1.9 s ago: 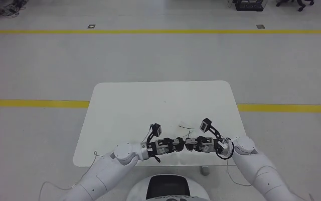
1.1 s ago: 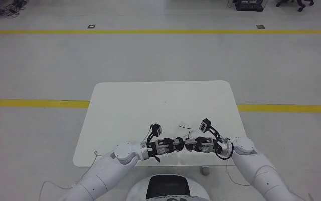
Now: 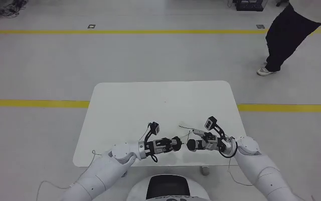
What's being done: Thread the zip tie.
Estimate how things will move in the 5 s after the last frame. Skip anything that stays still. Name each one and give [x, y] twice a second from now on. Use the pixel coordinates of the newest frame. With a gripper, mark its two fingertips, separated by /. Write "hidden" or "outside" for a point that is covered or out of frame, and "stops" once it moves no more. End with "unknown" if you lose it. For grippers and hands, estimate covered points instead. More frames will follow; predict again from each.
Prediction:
black zip tie: [182, 144] [171, 136] [165, 131] stops
robot's left gripper: [181, 142]/[181, 142] [172, 132]/[172, 132] [163, 131]/[163, 130] stops
robot's right gripper: [194, 131]/[187, 146] [195, 129]/[188, 147] [195, 129]/[188, 147] [181, 124]/[189, 138] [177, 125]/[191, 137] [175, 123]/[193, 132] [173, 124]/[193, 130] [171, 124]/[192, 129] [171, 126]/[192, 130] [173, 125]/[195, 130] [177, 128]/[193, 131]

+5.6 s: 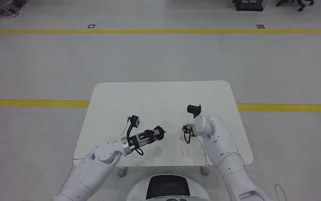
robot's right gripper: [181, 130]/[195, 132] [182, 130]/[194, 132] [184, 132]/[196, 133] [184, 133]/[196, 134] [187, 133]/[195, 134] [185, 130]/[193, 130] [187, 129]/[195, 128] [190, 128]/[197, 128] [192, 129]/[200, 128] [192, 130]/[200, 130] [193, 132]/[203, 131]

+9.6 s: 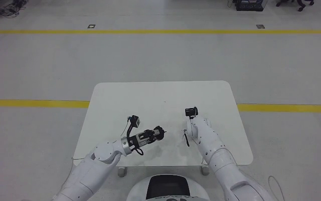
black zip tie: [184, 134] [184, 134] [183, 134] [183, 133] [184, 133] [184, 133] [184, 133] [184, 132] [187, 131] [191, 127] [191, 121]
robot's right gripper: [193, 131]/[200, 131] [192, 132]/[199, 132] [195, 131]/[195, 131] [195, 131]/[195, 131] [188, 130]/[202, 129] [188, 131]/[202, 130] [193, 131]/[195, 131] [194, 130]/[194, 130] [194, 129]/[195, 129] [193, 126]/[193, 126] [192, 123]/[192, 123]

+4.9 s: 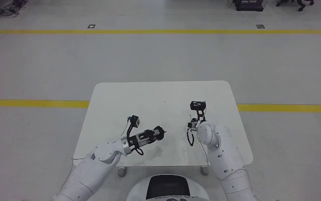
black zip tie: [191, 122] [193, 118] [184, 117] [179, 117] [176, 116] [175, 115] [173, 116] [172, 117] stops
robot's right gripper: [192, 123]/[192, 123] [193, 118]/[193, 118] [184, 116]/[184, 116] [178, 118]/[178, 117] [178, 114]/[178, 114] [175, 116]/[175, 116] [173, 117]/[174, 117] [174, 115]/[174, 115] [172, 117]/[173, 117] stops

